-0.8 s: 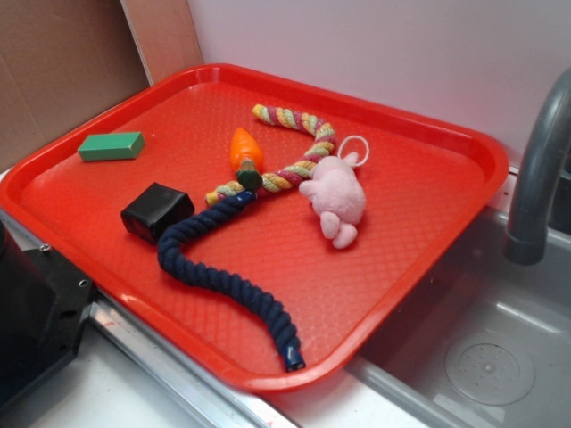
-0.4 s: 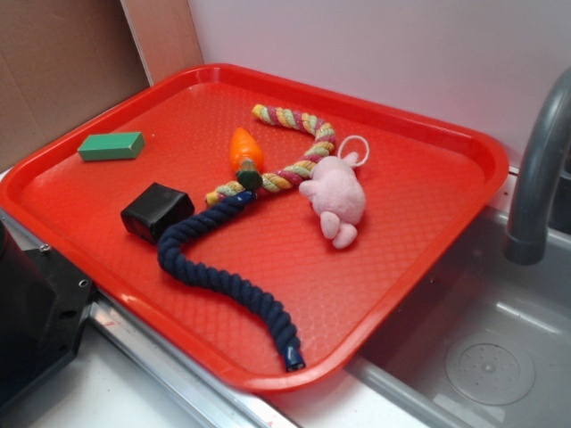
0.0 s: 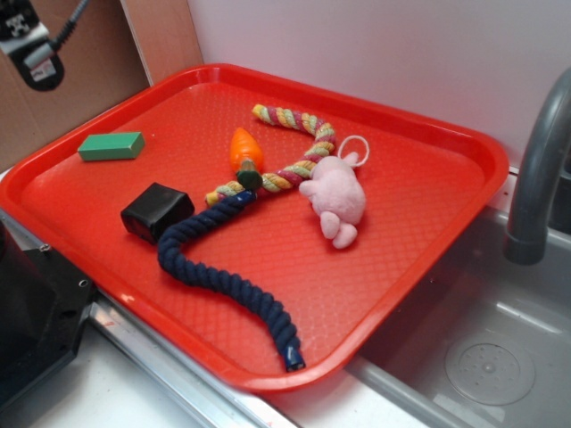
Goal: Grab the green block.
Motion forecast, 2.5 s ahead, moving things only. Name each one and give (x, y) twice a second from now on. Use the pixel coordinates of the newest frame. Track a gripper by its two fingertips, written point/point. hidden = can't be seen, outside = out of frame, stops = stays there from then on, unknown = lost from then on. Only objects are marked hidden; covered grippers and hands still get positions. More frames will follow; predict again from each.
green block: (111, 146) (111, 146) (111, 146) (112, 149) (112, 158) (89, 111)
robot's right gripper: (25, 38)/(54, 69) (61, 84)/(70, 118) (93, 122)/(96, 159) (121, 128)/(121, 165) (122, 142)/(121, 167) (100, 78)/(110, 102)

